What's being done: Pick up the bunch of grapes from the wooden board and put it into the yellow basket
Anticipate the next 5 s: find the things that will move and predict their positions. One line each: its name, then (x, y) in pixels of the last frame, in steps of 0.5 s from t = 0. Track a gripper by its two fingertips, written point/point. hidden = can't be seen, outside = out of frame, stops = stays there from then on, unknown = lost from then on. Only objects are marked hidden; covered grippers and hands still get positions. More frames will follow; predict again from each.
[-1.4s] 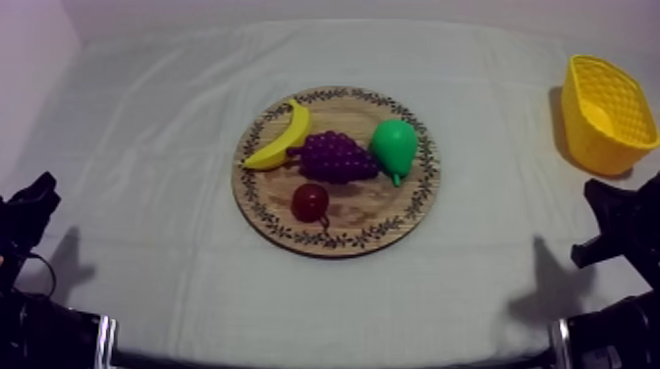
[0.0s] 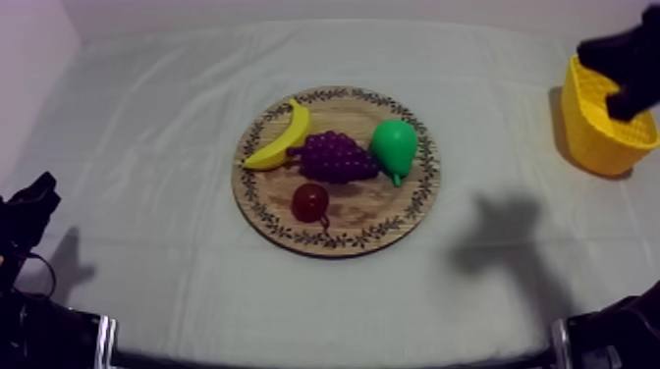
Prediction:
purple bunch of grapes: (334, 158) (334, 158) (334, 158) (334, 158) (334, 158) (334, 158) (333, 158) (337, 151) (379, 85) (503, 12) (583, 12)
robot's right gripper: (603, 70)/(604, 70) outside (419, 29)/(421, 25) (372, 104)/(386, 45) (358, 127)/(372, 63) (347, 155)/(361, 100) (347, 174)/(359, 124) (354, 175)/(361, 138) (387, 122)/(398, 83) (500, 21)/outside (582, 14)/(615, 7)

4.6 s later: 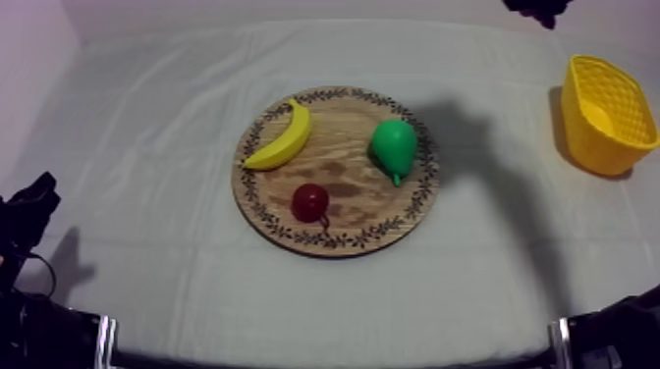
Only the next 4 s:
purple bunch of grapes: (535, 2) (595, 14) (596, 45) (599, 77) (604, 120) (600, 116) (596, 112) stops
robot's right gripper: (524, 10)/outside (589, 21)/(623, 16) (592, 59)/(625, 57) (590, 79)/(624, 80) (590, 71)/(637, 72) (601, 52)/(643, 51) (598, 87)/(629, 79) (609, 171)/(618, 167) (606, 193)/(607, 193)

